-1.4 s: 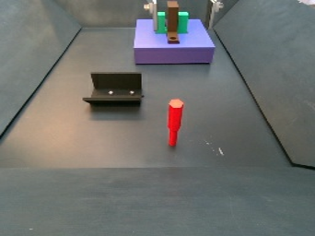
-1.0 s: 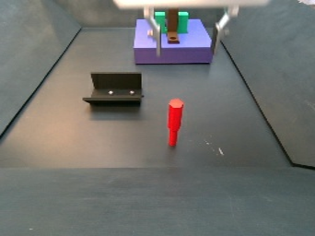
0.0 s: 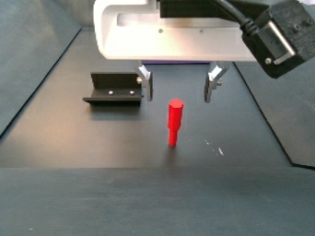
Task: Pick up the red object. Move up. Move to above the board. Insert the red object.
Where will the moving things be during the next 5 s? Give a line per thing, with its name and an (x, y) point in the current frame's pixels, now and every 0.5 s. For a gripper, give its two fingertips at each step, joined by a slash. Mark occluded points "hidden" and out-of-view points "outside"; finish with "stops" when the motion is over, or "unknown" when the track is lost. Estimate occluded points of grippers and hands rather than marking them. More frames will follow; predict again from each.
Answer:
red hexagonal peg: (175, 121) (175, 121) (175, 121) (176, 120) (179, 118) (179, 118) (181, 118) (186, 71) (191, 24) hidden hidden
gripper: (152, 94)/(204, 96) (149, 105)/(201, 108) (149, 113)/(199, 116) (151, 116)/(200, 119) (166, 116)/(188, 116) (166, 115)/(188, 116) (168, 116)/(190, 116) (167, 99)/(191, 99) (173, 8)/(209, 9) outside outside

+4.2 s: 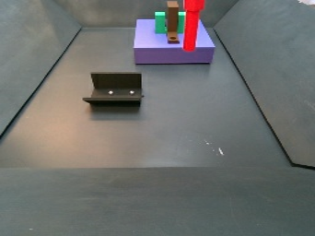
red hexagonal peg: (193, 5) hidden hidden hidden hidden hidden (175, 3) (172, 10) (174, 20) (174, 25) (172, 30)
gripper: outside outside outside outside outside outside outside (164, 3)/(177, 2) (166, 14)/(180, 13) (167, 23)/(180, 22) (165, 26)/(178, 24)

